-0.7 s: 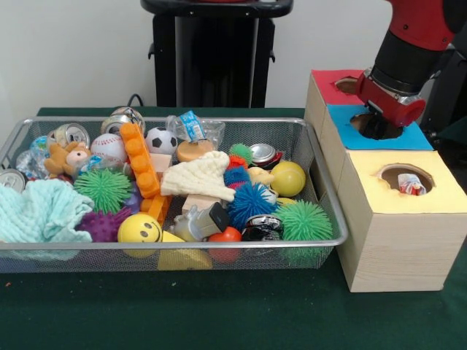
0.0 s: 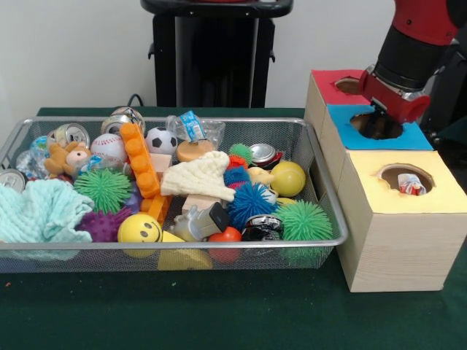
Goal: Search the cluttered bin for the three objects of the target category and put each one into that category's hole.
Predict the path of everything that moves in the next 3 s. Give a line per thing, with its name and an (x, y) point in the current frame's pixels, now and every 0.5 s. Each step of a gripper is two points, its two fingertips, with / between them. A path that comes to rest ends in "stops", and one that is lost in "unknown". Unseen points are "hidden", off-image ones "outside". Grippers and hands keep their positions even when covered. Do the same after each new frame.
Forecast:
gripper: (368, 146)/(365, 143) (375, 151)/(357, 137) (372, 149)/(354, 135) (370, 150)/(352, 136) (364, 172)/(348, 158) (371, 172)/(358, 158) (379, 174)/(369, 164)

